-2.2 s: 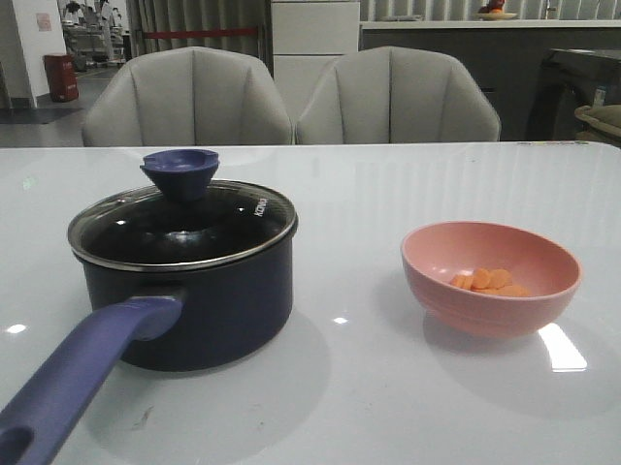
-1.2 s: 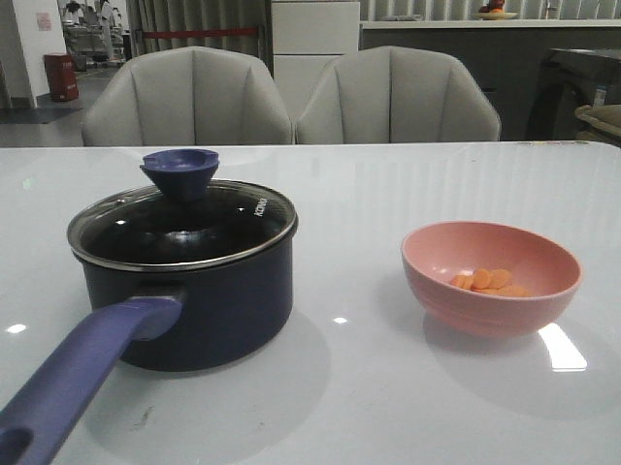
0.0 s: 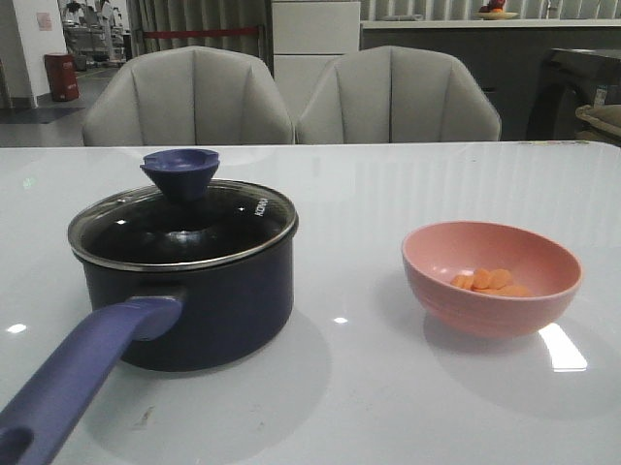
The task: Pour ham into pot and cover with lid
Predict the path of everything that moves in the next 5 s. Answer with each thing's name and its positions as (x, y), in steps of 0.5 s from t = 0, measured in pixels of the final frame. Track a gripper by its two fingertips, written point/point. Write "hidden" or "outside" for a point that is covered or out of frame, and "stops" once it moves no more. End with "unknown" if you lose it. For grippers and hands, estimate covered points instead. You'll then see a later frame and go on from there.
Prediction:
glass lid with blue knob: (182, 217) (182, 217) (182, 217) (182, 217) (182, 217) (182, 217) (175, 212) (137, 185) (98, 158) (40, 191) hidden
robot's left gripper: outside outside outside (17, 28)/(106, 14) (168, 94)/(249, 91) (181, 148)/(258, 145) (194, 176)/(255, 172) (199, 166)/(256, 162) (158, 119)/(214, 120) outside/(9, 120) outside

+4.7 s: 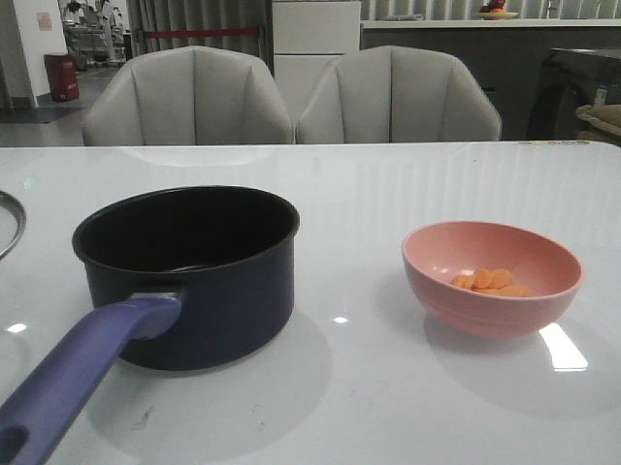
glass lid with blue knob: (9, 225) hidden hidden (1, 305) stops
pink bowl: (492, 278) (492, 278) (492, 278) (492, 278) (492, 278) (492, 278) (492, 278) (492, 278) (492, 278) (492, 278) (467, 248)
orange ham slices: (490, 285) (490, 285) (490, 285) (490, 285) (490, 285) (490, 285) (490, 285) (490, 285) (490, 285) (490, 285) (467, 257)
robot's right gripper: outside outside outside outside outside outside outside outside (600, 193)/outside (558, 282)/(600, 282) (546, 269)/(569, 270)

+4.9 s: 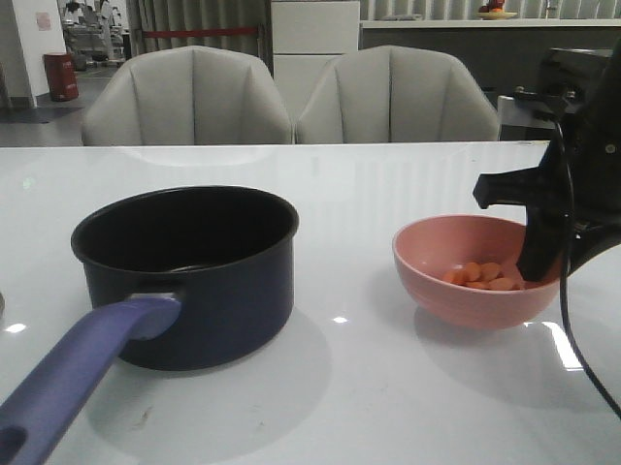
pink bowl: (481, 270) (396, 139) (283, 104) (203, 67) (180, 46) (174, 42) (175, 17) (189, 40) (165, 59) (152, 49) (178, 48)
orange ham slices: (481, 279) (401, 152) (290, 138) (205, 114) (169, 97) (158, 94) (156, 63) (183, 95) (160, 122) (152, 129) (190, 183)
robot's right gripper: (549, 276)/(572, 277) (445, 120)/(463, 117) (314, 7)/outside (215, 44)/(225, 26) outside (206, 17)/(227, 13) outside (261, 10)/(280, 3) (204, 36)/(223, 29) (195, 21)/(215, 13) outside

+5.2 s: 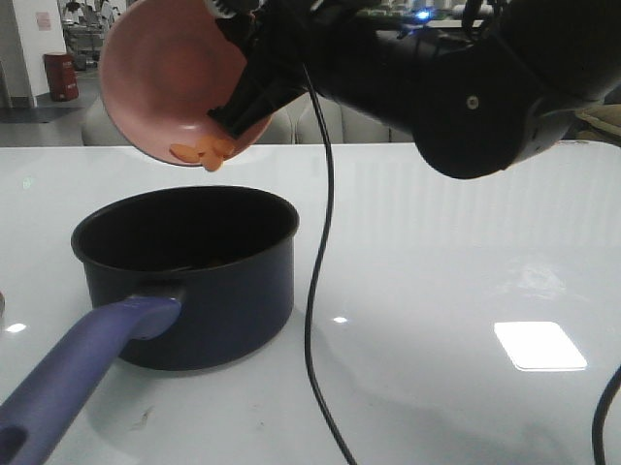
pink bowl: (188, 78) (179, 77) (153, 47) (315, 87) (466, 139) (507, 220) (502, 285) stops
orange ham slices: (199, 246) (204, 263) hidden hidden (201, 270) stops
robot's right gripper: (225, 22)/(241, 5) (206, 12)/outside outside (354, 23)/(374, 21) (531, 124)/(553, 126) (575, 241)/(598, 243) (564, 253)/(615, 256) (573, 78)/outside outside stops

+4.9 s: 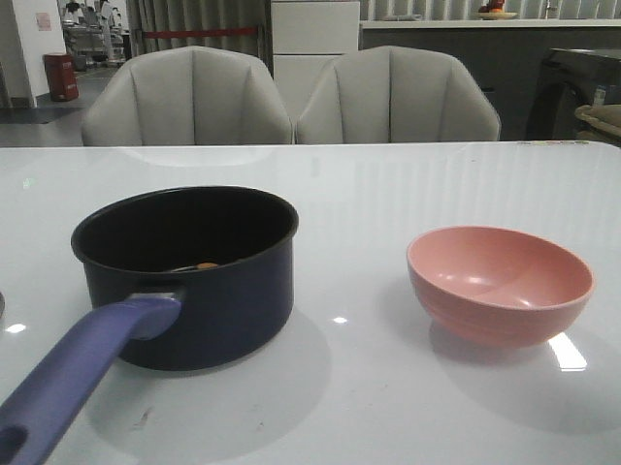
glass lid with blue knob: (1, 305) (1, 305) (1, 305) (1, 305) (1, 305) (1, 305) (3, 305) (9, 269) (16, 223) (68, 144) (162, 177)
robot's left gripper: outside outside outside outside outside outside outside outside outside (64, 89)/(110, 78) (176, 123)/(218, 118)

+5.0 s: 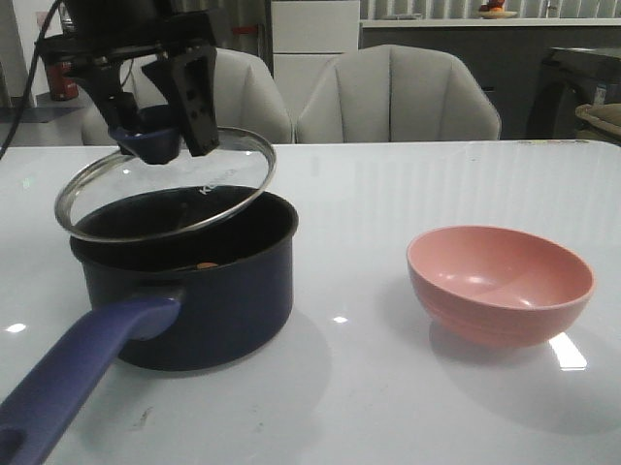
glass lid with blue knob: (165, 178) (178, 194) (185, 198) (186, 191) (172, 215) (170, 222) stops
dark blue pot with handle: (167, 295) (167, 295) (167, 295) (167, 295) (157, 302) stops
robot's left gripper: (177, 125)/(220, 121) (198, 144)/(240, 141) (205, 147)/(246, 145) (203, 140)/(245, 138) (194, 164)/(239, 163) (183, 164)/(251, 161) (104, 27)/(180, 18) outside stops

